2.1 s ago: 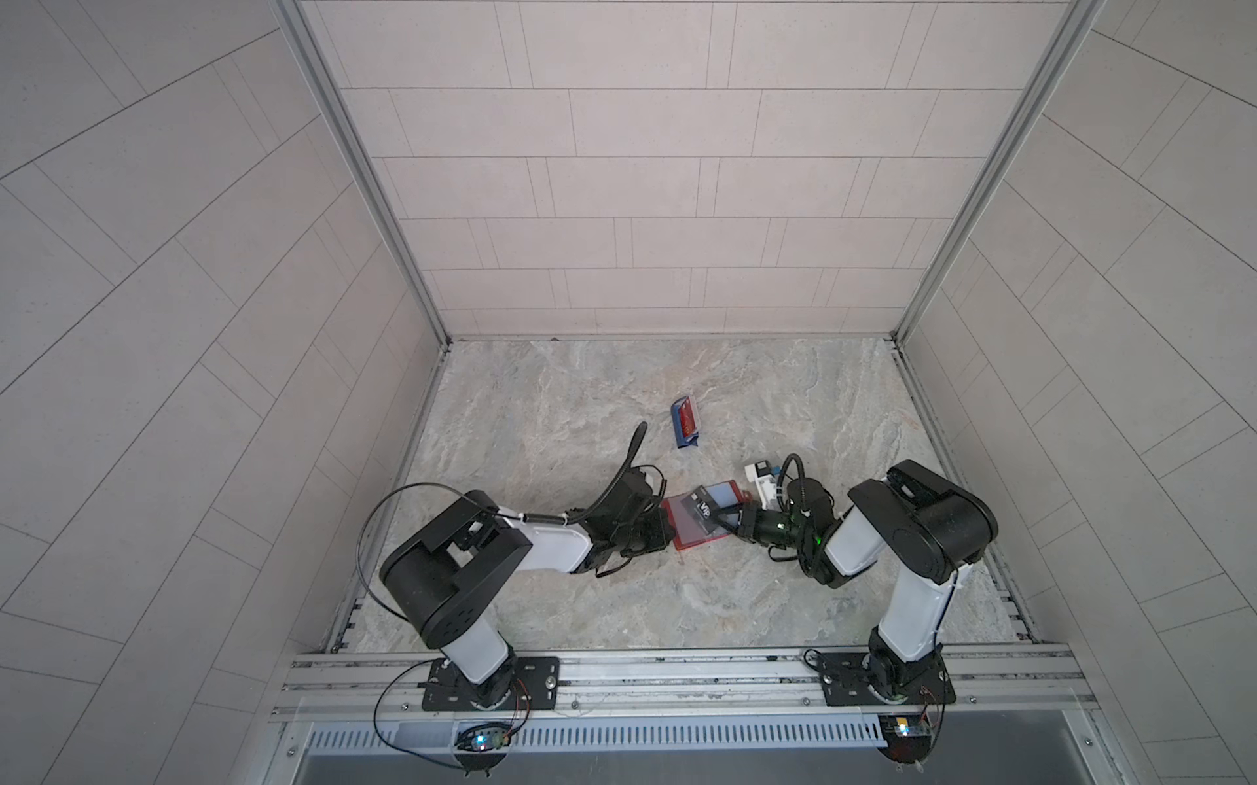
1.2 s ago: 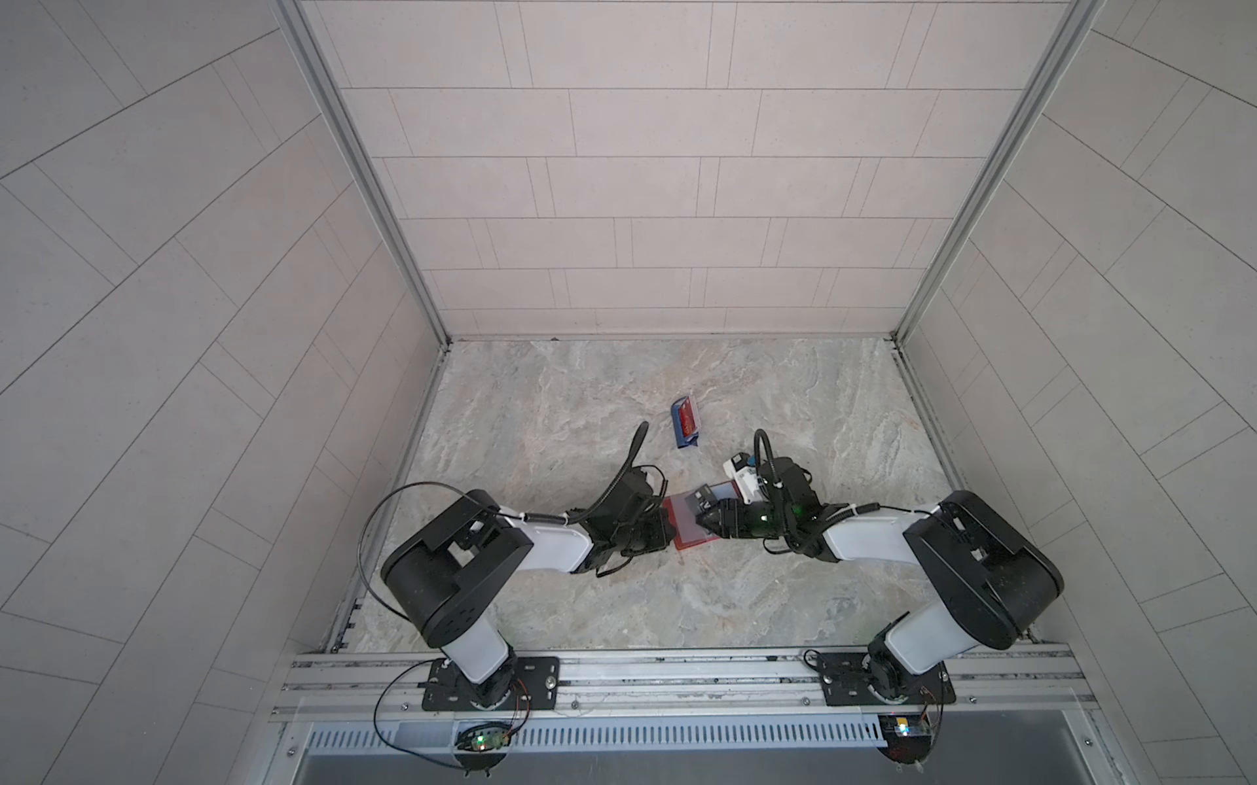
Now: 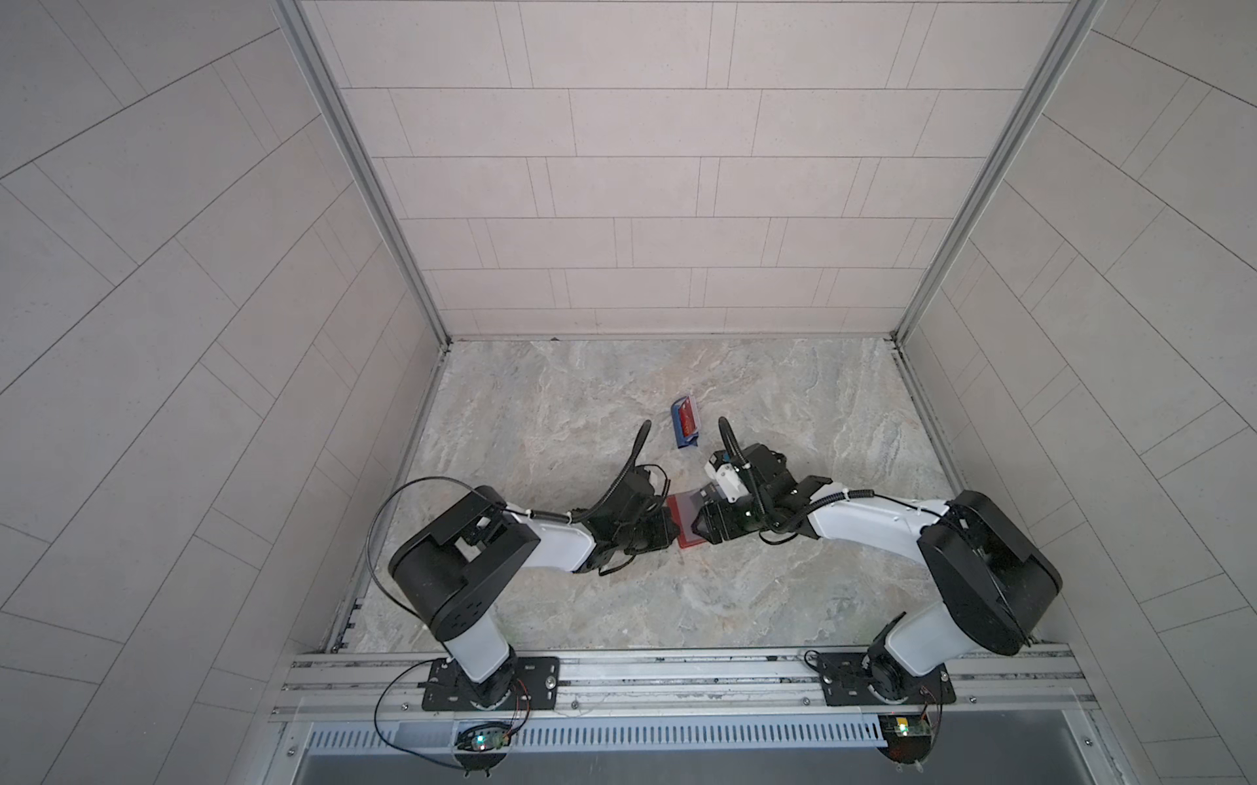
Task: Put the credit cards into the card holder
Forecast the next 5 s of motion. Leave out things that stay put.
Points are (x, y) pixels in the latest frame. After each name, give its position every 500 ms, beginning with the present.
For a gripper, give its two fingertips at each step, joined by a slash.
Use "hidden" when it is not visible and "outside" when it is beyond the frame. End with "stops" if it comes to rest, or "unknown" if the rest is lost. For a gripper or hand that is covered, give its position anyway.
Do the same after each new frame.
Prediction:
black credit card: (709, 506) (709, 508) (709, 508) (705, 510) (701, 512) (699, 514) (698, 515) (694, 516) (686, 514) stops
left gripper: (680, 534)/(676, 526) (680, 534)/(676, 526) (680, 534)/(676, 526) (680, 534)/(676, 526) (680, 534)/(676, 526) (680, 534)/(676, 526) (680, 533)/(676, 526) (680, 532)/(677, 524) (670, 534)/(670, 524) (667, 531)/(667, 522) (703, 521)/(703, 513)
right gripper: (691, 524)/(693, 530) (695, 524)/(697, 530) (695, 526)/(697, 532) (691, 530)/(693, 536) (695, 522)/(699, 528) (721, 512)/(727, 518) (710, 515)/(716, 520) (710, 516)/(716, 522) (722, 517)/(728, 522) stops

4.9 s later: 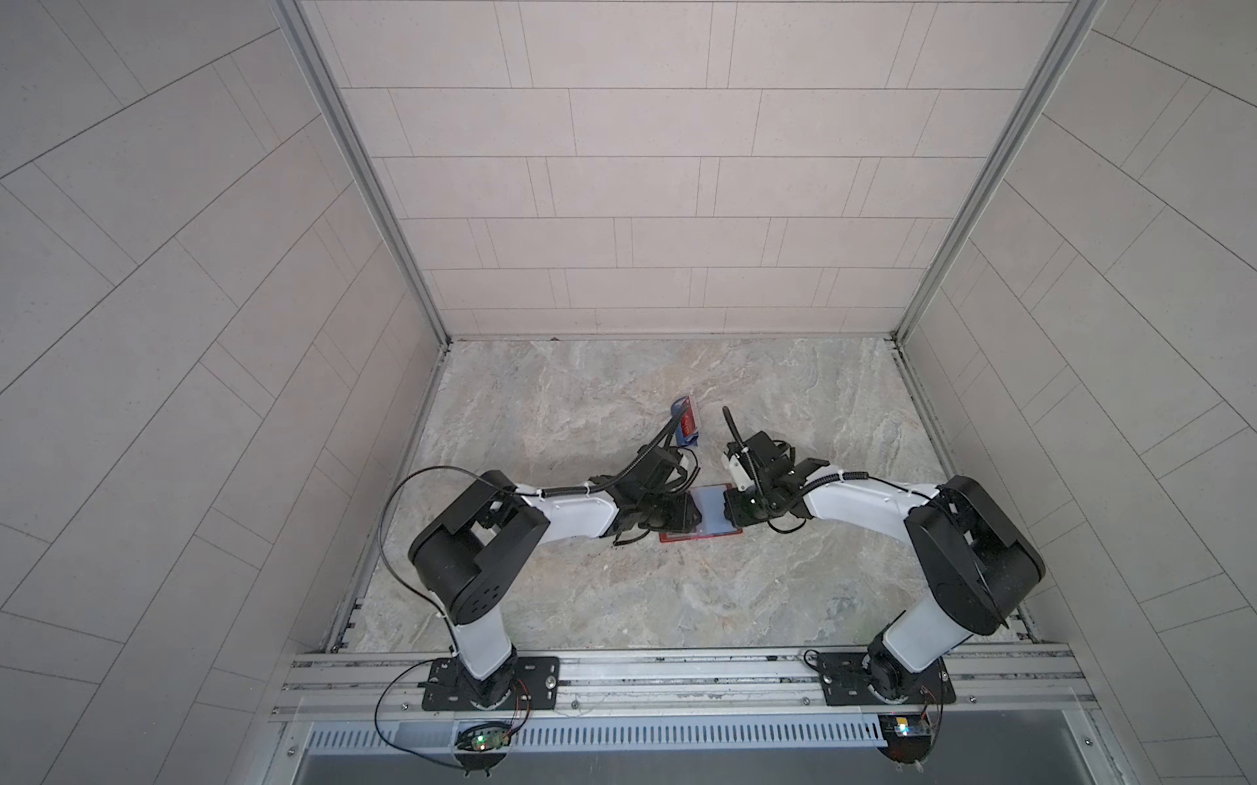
left gripper: (701, 522)/(701, 514) (708, 515)/(708, 507) (710, 511)/(710, 503) (707, 511)/(707, 504) (702, 509)/(702, 501) (661, 516)/(661, 508) (660, 523)/(660, 516) (668, 525)/(668, 518) (668, 482)/(668, 475) (669, 432)/(669, 424) (674, 426)/(672, 417)
right gripper: (729, 518)/(735, 524) (729, 518)/(735, 524) (732, 518)/(738, 524) (729, 517)/(735, 523) (714, 514)/(720, 520) (684, 518)/(688, 524) (680, 516)/(684, 522) (681, 515)/(685, 521) (692, 473)/(697, 479) (696, 427)/(701, 433) (689, 417)/(695, 423)

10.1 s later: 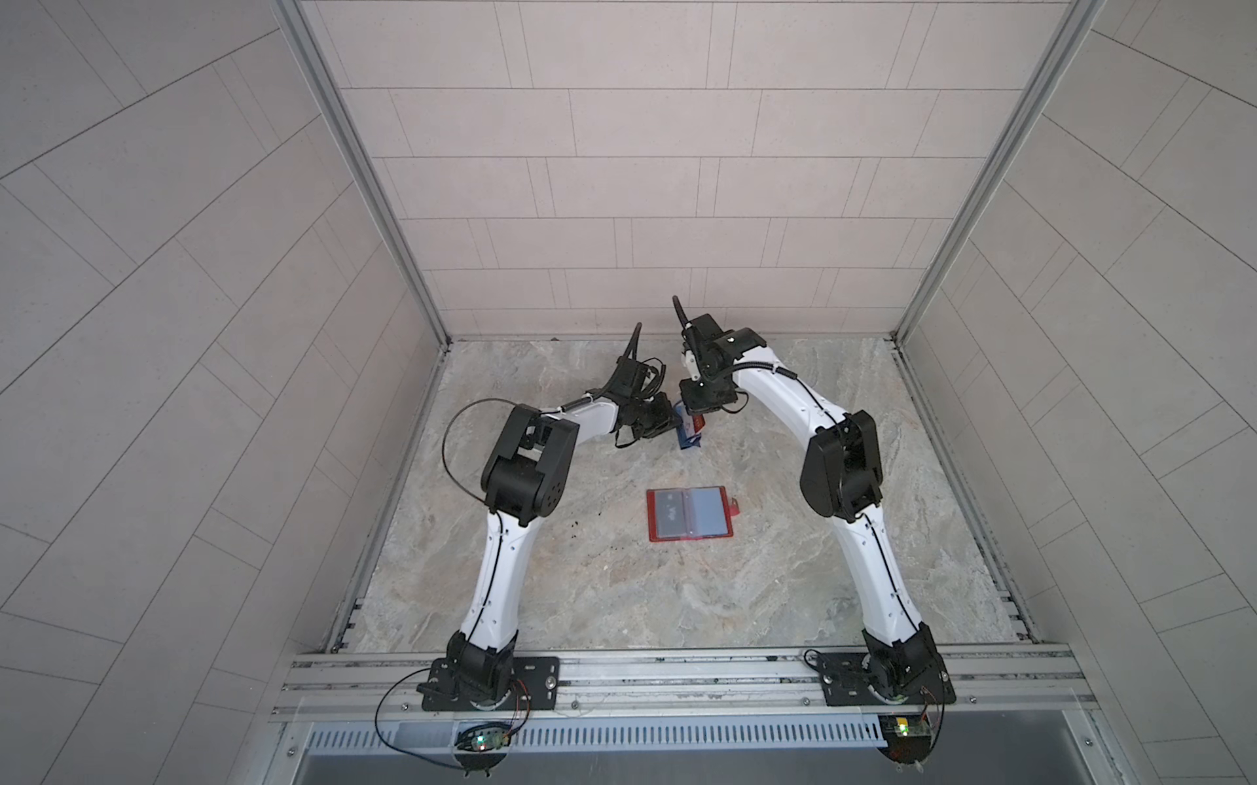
red credit card: (697, 410) (708, 408) (730, 426) (730, 477) (709, 495) (699, 500) (697, 504) stops
left gripper: (680, 422)/(678, 412) (681, 423)/(677, 413) (668, 427)/(664, 419) (658, 472)/(654, 464) (662, 504)/(658, 497) (664, 514)/(660, 508) stops
right gripper: (689, 406)/(693, 408) (702, 402)/(706, 405) (728, 422)/(730, 426) (726, 471)/(728, 475) (707, 489)/(709, 493) (697, 497)/(699, 500) (695, 500)/(697, 504) stops

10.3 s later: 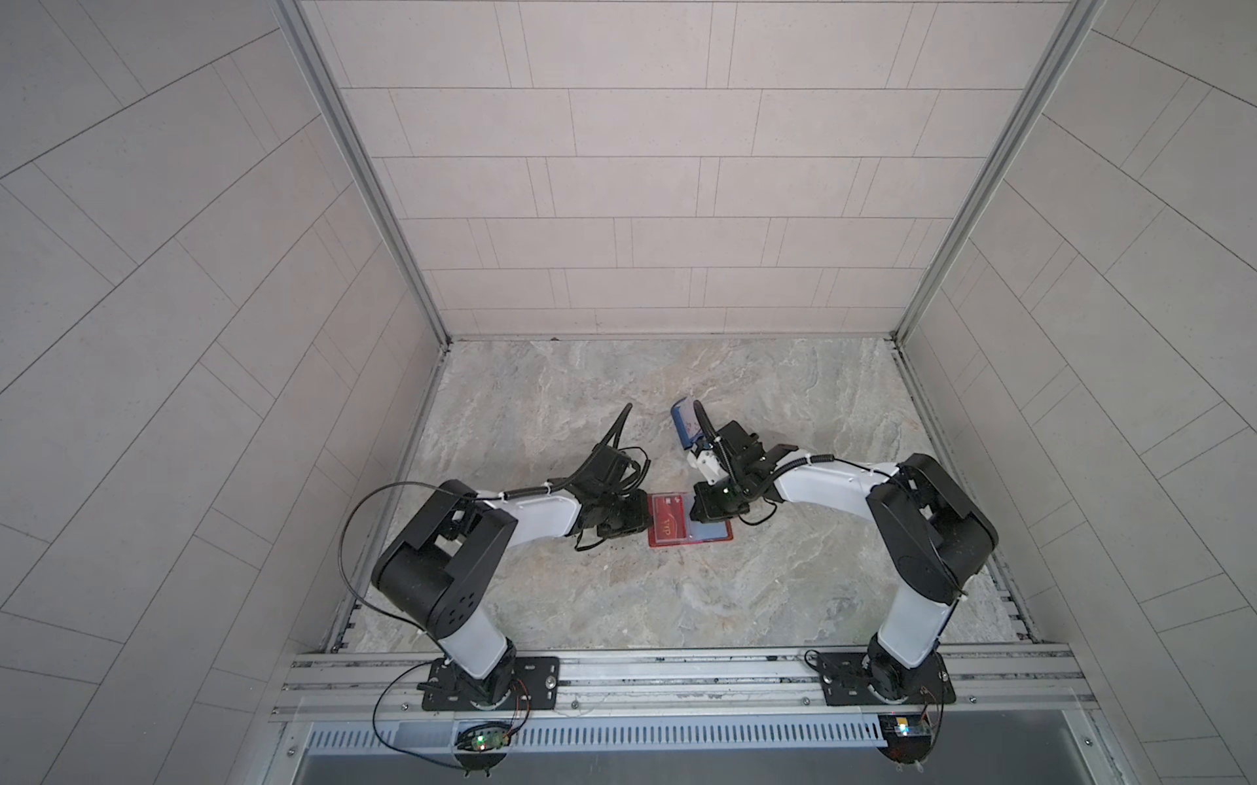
left gripper: (652, 522)/(650, 514) (671, 521)/(669, 513) (690, 519)/(688, 511) (701, 518)/(699, 510) (701, 516)/(699, 509) (701, 513)/(699, 505) (700, 514)/(698, 506) (698, 508)/(696, 500) (683, 505)/(683, 496) (671, 510)/(673, 500) (670, 520)/(672, 510)
right gripper: (689, 514)/(693, 520) (699, 513)/(703, 519) (709, 513)/(713, 519) (715, 512)/(719, 518) (715, 512)/(719, 518) (723, 514)/(727, 520) (720, 514)/(724, 520) (708, 511)/(712, 517) (689, 511)/(693, 517) stops

